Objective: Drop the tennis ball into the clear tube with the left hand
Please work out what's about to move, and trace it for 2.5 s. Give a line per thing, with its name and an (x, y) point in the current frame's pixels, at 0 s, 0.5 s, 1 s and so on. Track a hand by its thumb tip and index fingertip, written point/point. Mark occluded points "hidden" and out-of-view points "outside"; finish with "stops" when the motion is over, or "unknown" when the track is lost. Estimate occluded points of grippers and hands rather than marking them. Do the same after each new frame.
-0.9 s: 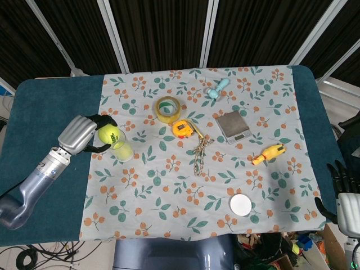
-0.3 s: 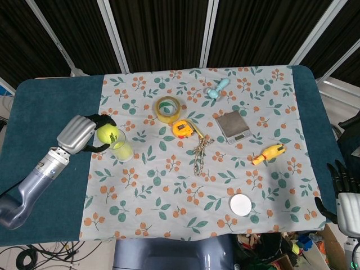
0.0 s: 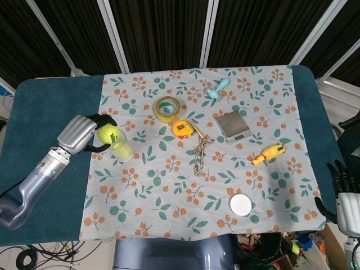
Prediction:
yellow tennis ball: (108, 133) (109, 134) (118, 143) stops
left robot hand: (110, 145)/(117, 125) (111, 146)/(118, 126) (109, 154)/(120, 118) (83, 167)/(88, 129) (56, 186)/(54, 146) (39, 204)/(31, 164)

